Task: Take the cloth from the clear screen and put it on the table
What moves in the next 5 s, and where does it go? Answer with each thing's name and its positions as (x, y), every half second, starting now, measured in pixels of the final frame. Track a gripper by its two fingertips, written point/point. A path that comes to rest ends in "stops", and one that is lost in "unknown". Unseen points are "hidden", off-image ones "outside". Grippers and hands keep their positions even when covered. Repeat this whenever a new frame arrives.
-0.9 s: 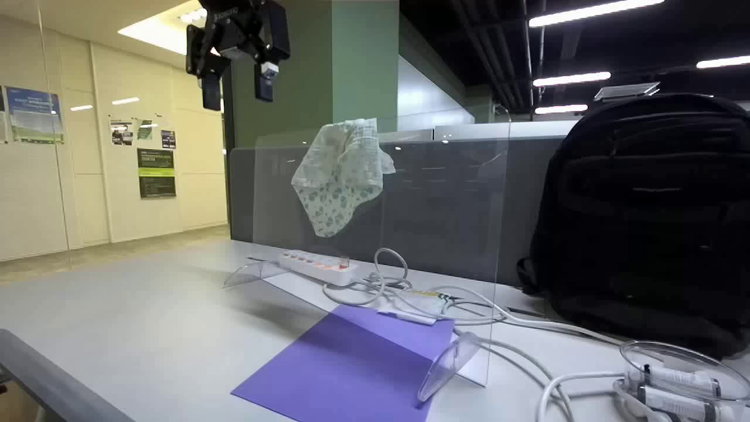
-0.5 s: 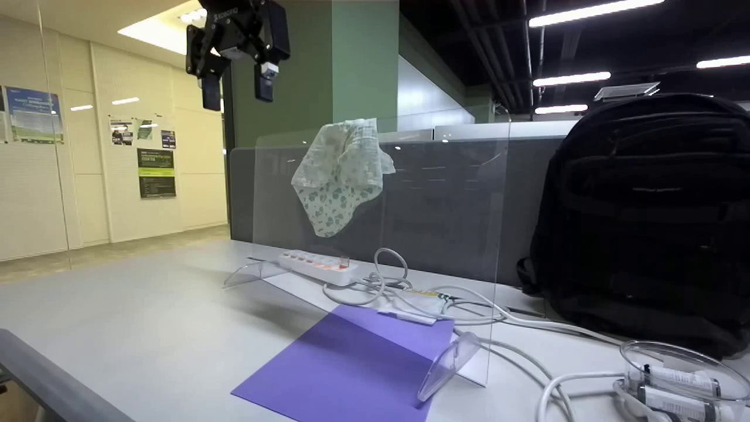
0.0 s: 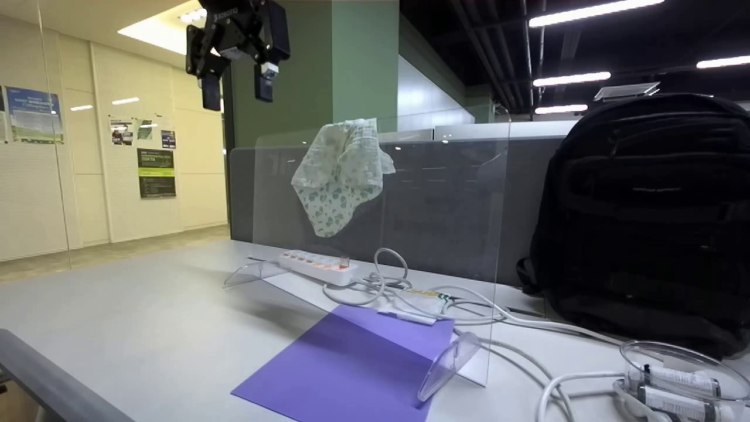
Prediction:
white patterned cloth: (340, 173) (340, 173) (340, 173) (340, 173) (340, 173) (340, 173) (340, 173) (340, 173) (340, 174) (316, 164) (306, 207)
gripper: (264, 100)/(215, 109) (264, 100)/(216, 109) (284, 107)/(240, 116) (318, 99)/(276, 110) (359, 115)/(321, 122) (367, 137)/(332, 139) (364, 147)/(334, 146) (358, 148)/(346, 147) (356, 146)/(356, 146) (305, 137)/(305, 137) (254, 121)/(254, 121)

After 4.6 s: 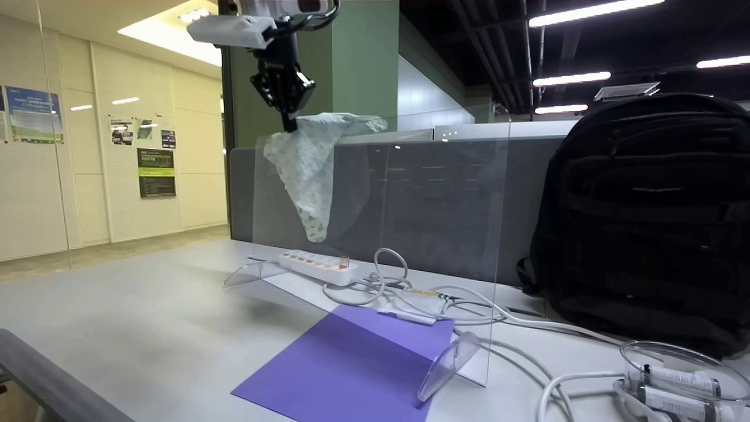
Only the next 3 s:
white patterned cloth: (311, 162) (305, 218) (299, 274) (309, 292) (296, 311) (281, 315) (274, 333)
gripper: (291, 130)/(291, 130) (253, 124)/(252, 123) (276, 159)/(276, 159) (289, 206)/(288, 205) (269, 239)/(268, 239) (235, 250)/(234, 250) (227, 251)/(212, 248)

